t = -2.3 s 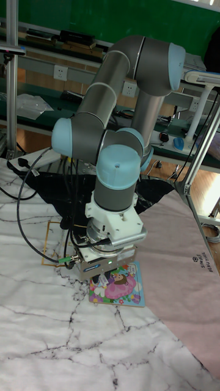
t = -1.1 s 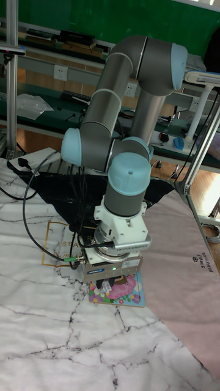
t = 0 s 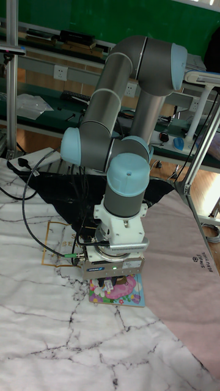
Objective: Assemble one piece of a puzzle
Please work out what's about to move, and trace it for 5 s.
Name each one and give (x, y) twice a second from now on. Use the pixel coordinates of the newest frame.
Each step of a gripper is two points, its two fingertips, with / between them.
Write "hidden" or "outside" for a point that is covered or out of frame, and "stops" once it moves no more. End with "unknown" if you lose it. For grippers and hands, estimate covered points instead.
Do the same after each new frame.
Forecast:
small puzzle piece with white label: (108, 286) (115, 280) (123, 275) (125, 273) (125, 273) (123, 275) (119, 277) (120, 276) (127, 270) (133, 267) (136, 267)
robot gripper: (101, 286)/(114, 285) (109, 280)/(121, 280) (116, 275)/(128, 275) (119, 273)/(131, 273) (119, 273)/(131, 274) (116, 275)/(128, 275) (113, 277)/(125, 278) (113, 276)/(125, 277) (120, 270)/(132, 271) (126, 266)/(138, 269) (130, 266)/(142, 268)

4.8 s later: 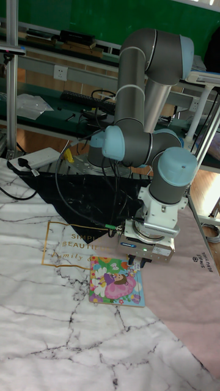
small puzzle piece with white label: (136, 266) (136, 268) (135, 270) (136, 272) (136, 273) (136, 273) (134, 268) (134, 268) (134, 268) stops
robot gripper: (130, 265)/(142, 268) (130, 267)/(141, 270) (129, 270)/(141, 271) (129, 271)/(141, 273) (130, 272)/(142, 274) (130, 272)/(142, 274) (128, 267)/(140, 269) (128, 267)/(140, 269) (127, 267)/(139, 268) (126, 266)/(137, 268) (126, 266)/(137, 267)

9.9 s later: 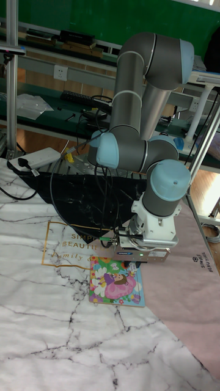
robot gripper: (126, 267)/(137, 268) (126, 267)/(137, 267) (126, 267)/(138, 267) (126, 267)/(138, 268) (126, 267)/(139, 267) (126, 267)/(140, 267) (126, 266)/(142, 267) stops

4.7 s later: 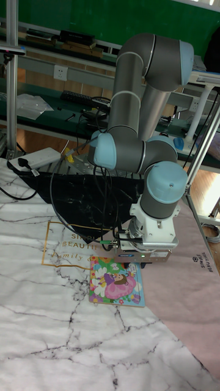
robot gripper: (126, 268)/(143, 268) (126, 268)/(143, 268) (126, 268)/(143, 269) (126, 268)/(143, 269) (127, 268)/(143, 269) (127, 268)/(144, 269) (127, 268)/(144, 269) (128, 268)/(145, 269) (129, 268)/(146, 269) stops

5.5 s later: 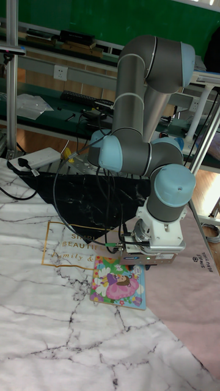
robot gripper: (131, 269)/(147, 270) (132, 269)/(148, 269) (132, 269)/(149, 269) (133, 271)/(150, 270) (134, 273)/(151, 272) (135, 273)/(152, 273) (136, 274)/(152, 274) (136, 274)/(153, 273) (138, 269)/(155, 269) (139, 268)/(156, 268) (140, 269)/(157, 269)

